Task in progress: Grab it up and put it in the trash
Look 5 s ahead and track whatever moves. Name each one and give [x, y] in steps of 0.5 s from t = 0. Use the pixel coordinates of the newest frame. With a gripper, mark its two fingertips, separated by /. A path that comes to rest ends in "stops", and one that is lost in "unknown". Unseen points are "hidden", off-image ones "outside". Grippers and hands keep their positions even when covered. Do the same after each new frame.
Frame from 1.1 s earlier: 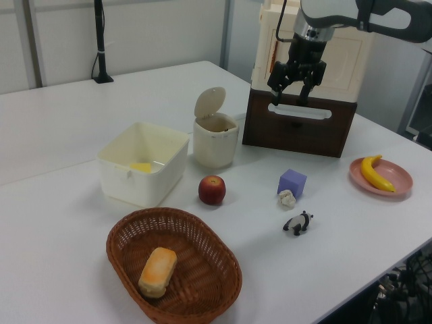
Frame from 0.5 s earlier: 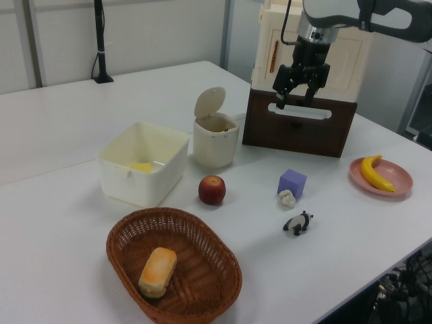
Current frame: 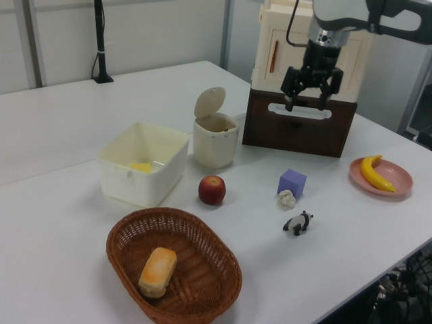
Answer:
crumpled white paper ball: [287, 198] [287, 198] [287, 198] [287, 198] [287, 198] [287, 198] [287, 198] [288, 198] [286, 198] [268, 189] [250, 153]
gripper: [317, 108]/[288, 110] [328, 137]/[295, 133] [314, 156]/[282, 152] [306, 173]/[275, 171] [303, 183]/[273, 183] [304, 192]/[274, 192] [305, 195]/[275, 196] [297, 199]/[279, 200] [291, 200]/[284, 200] [271, 192]/[267, 192] [248, 143]/[243, 143]

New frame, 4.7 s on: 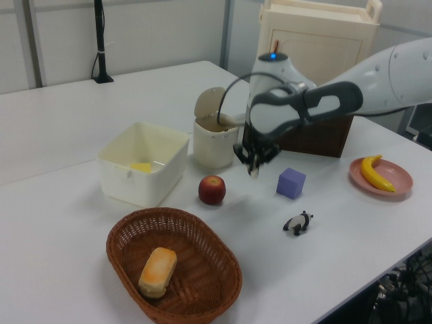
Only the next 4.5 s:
crumpled white paper ball: [254, 171] [246, 138] [238, 108] [230, 112] [224, 116] hidden hidden hidden hidden hidden
gripper: [256, 173]/[251, 174] [249, 122]/[244, 122] [237, 107]/[233, 107] [226, 106]/[222, 105] [227, 115]/[218, 114] [236, 113]/[211, 110] [250, 99]/[223, 98] [295, 103]/[268, 113] [299, 114]/[273, 120] [300, 114]/[274, 119]

